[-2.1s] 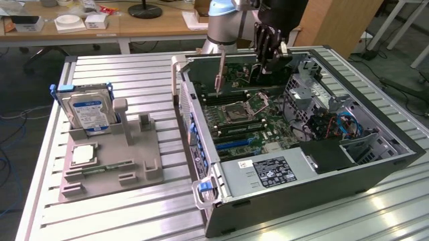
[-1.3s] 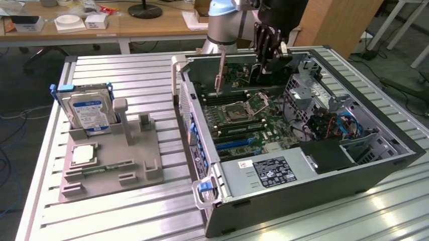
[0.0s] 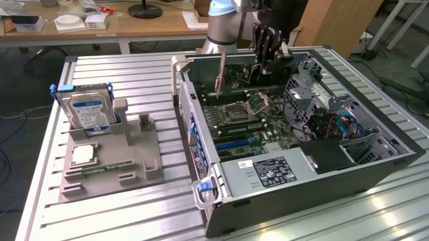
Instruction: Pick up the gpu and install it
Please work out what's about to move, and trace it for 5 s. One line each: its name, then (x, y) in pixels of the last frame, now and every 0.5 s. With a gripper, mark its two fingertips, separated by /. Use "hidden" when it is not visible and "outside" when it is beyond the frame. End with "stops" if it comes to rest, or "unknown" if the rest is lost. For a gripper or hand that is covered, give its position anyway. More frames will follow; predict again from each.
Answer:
green graphics card: (254, 76) (254, 76) (255, 77) (255, 77) (255, 77) (255, 78) (253, 81) (252, 84) (252, 86) stops
gripper: (258, 77)/(260, 82) (257, 77)/(260, 82) (257, 77)/(260, 82) (257, 77)/(260, 82) (257, 78)/(260, 83) (257, 78)/(260, 83) (256, 81)/(259, 86) (255, 84)/(258, 89) (254, 87)/(257, 92) stops

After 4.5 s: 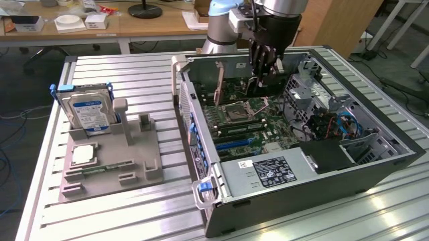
green graphics card: (251, 88) (252, 89) (252, 90) (252, 92) (252, 94) (251, 96) (251, 98) (250, 99) (247, 101) stops
gripper: (254, 88)/(257, 93) (254, 88)/(257, 93) (255, 90)/(258, 95) (256, 92)/(258, 97) (256, 93)/(259, 98) (256, 95)/(259, 100) (255, 97)/(258, 103) (254, 99)/(257, 104) (251, 100)/(254, 105) stops

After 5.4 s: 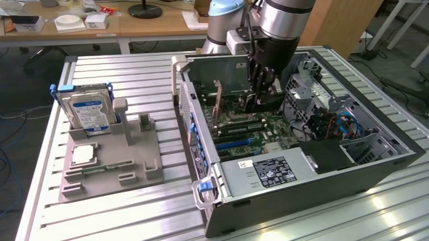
green graphics card: (248, 105) (247, 107) (247, 110) (246, 113) (245, 116) (245, 117) (244, 119) (244, 121) (243, 123) stops
gripper: (253, 104)/(255, 109) (252, 106)/(255, 112) (251, 109)/(253, 114) (250, 112)/(252, 117) (249, 114)/(251, 120) (247, 116)/(250, 121) (246, 118)/(249, 123) (247, 120)/(249, 125) (247, 121)/(250, 127) (245, 123)/(248, 128) (244, 124)/(246, 129)

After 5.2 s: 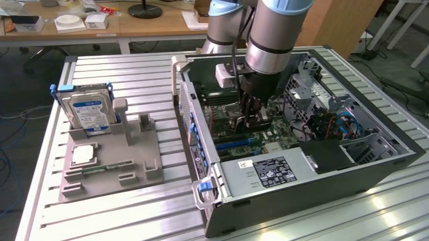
green graphics card: (239, 125) (239, 126) (239, 127) (238, 129) (237, 130) (236, 131) (235, 132) stops
gripper: (243, 124)/(246, 130) (243, 126)/(245, 132) (243, 127)/(245, 133) (242, 128)/(244, 134) (240, 130)/(243, 135) (240, 131)/(242, 136) (238, 132)/(241, 137) stops

